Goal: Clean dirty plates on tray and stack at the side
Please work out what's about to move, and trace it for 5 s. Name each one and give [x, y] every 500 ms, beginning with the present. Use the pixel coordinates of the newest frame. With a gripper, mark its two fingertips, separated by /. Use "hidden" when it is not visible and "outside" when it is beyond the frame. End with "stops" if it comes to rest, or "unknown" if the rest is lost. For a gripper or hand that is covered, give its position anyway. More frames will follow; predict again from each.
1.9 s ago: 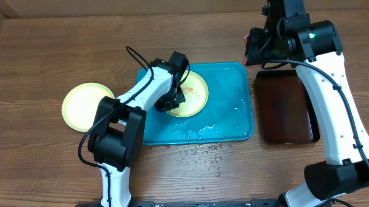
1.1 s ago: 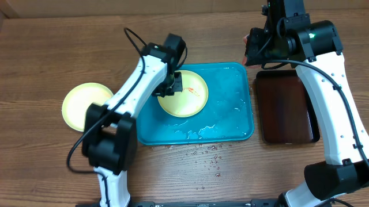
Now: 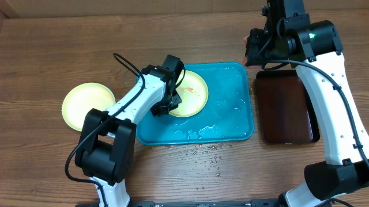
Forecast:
yellow plate with red smear: [183, 94] [187, 94] [191, 94] [196, 102] [195, 101] [194, 101] [192, 100] [195, 104] [200, 98] [203, 95] [201, 95]
red and dark green sponge: [250, 51] [248, 55] [245, 60] [224, 75] [210, 92] [206, 98] [195, 100] [187, 110] [192, 104] stops
robot's left gripper: [162, 112]/[168, 108] [164, 109]/[164, 109] [164, 94]/[164, 94] [171, 101]/[171, 101] [170, 102]/[171, 102] [171, 101]/[171, 101] [167, 92]/[167, 92] [161, 91]/[161, 91] [169, 102]/[172, 101] [172, 98]/[176, 98] [176, 101]/[178, 101]
robot's right gripper: [253, 49]/[253, 49] [253, 49]/[253, 49] [248, 56]/[248, 56] [220, 73]/[220, 73] [205, 91]/[205, 91] [207, 97]/[207, 97] [180, 103]/[180, 103] [193, 106]/[193, 106] [194, 100]/[194, 100] [192, 100]/[192, 100] [190, 101]/[190, 101]

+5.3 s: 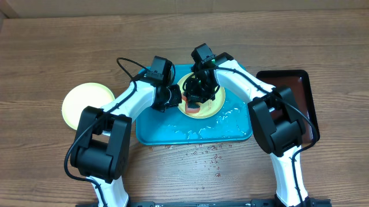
yellow plate with red smear: [201, 95] [199, 97] [193, 94] [189, 93] [189, 95] [188, 96] [178, 93] [172, 99] [168, 83] [166, 76] [169, 96]
red and dark green sponge: [191, 102] [200, 103] [195, 101] [188, 93] [197, 89] [192, 102] [203, 81] [234, 61] [242, 58] stops
robot's left gripper: [175, 102]/[177, 102] [174, 100]/[174, 100] [165, 98]/[165, 98] [165, 99]/[165, 98] [165, 99]/[165, 99] [164, 99]/[164, 99] [154, 96]/[154, 96] [148, 94]/[148, 94] [148, 85]/[148, 85] [151, 80]/[151, 80] [153, 92]/[153, 92]
robot's right gripper: [190, 101]/[190, 101] [201, 101]/[201, 101] [207, 91]/[207, 91] [178, 97]/[178, 97] [205, 79]/[205, 79] [191, 103]/[191, 103] [199, 81]/[199, 81] [237, 55]/[237, 55] [241, 57]/[241, 57] stops

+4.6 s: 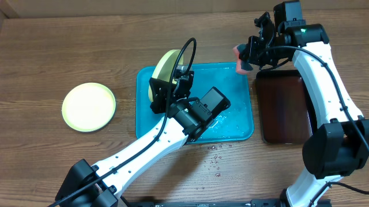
yellow plate with red smear: [165, 76] [170, 101] [142, 103] [115, 104] [88, 106] stops
red and dark green sponge: [243, 59] [243, 60] [243, 60] [243, 60] [243, 60] [254, 71] [270, 94] [279, 108] stops
robot's left gripper: [150, 80]/[151, 80] [147, 94]/[147, 94] [91, 96]/[91, 96] [76, 118]/[77, 118] [70, 126]/[72, 123] [77, 122]/[88, 110] [117, 91]/[135, 89] [130, 86]/[155, 89] stops
robot's right gripper: [241, 58]/[241, 58] [242, 59]/[242, 59] [242, 59]/[242, 59] [242, 59]/[242, 59] [242, 59]/[242, 59] [255, 70]/[255, 70] [271, 91]/[272, 91] [278, 103]/[284, 105] [279, 80]/[299, 87] [294, 101]/[329, 109] [299, 114]/[336, 121]

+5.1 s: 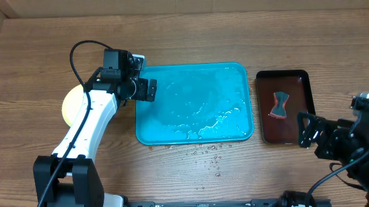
robot's left gripper: [129, 85]/[155, 89] [129, 85]/[155, 88] [129, 85]/[155, 88] [129, 85]/[155, 88] [129, 85]/[155, 88] [129, 85]/[155, 88] [129, 85]/[155, 89] [112, 86]/[143, 90] [109, 108]/[140, 113] [108, 118]/[139, 122] [109, 120]/[140, 124]
robot's right gripper: [300, 112]/[337, 120] [297, 81]/[336, 78] [269, 108]/[301, 103] [269, 115]/[298, 112] [262, 118]/[291, 114] stops

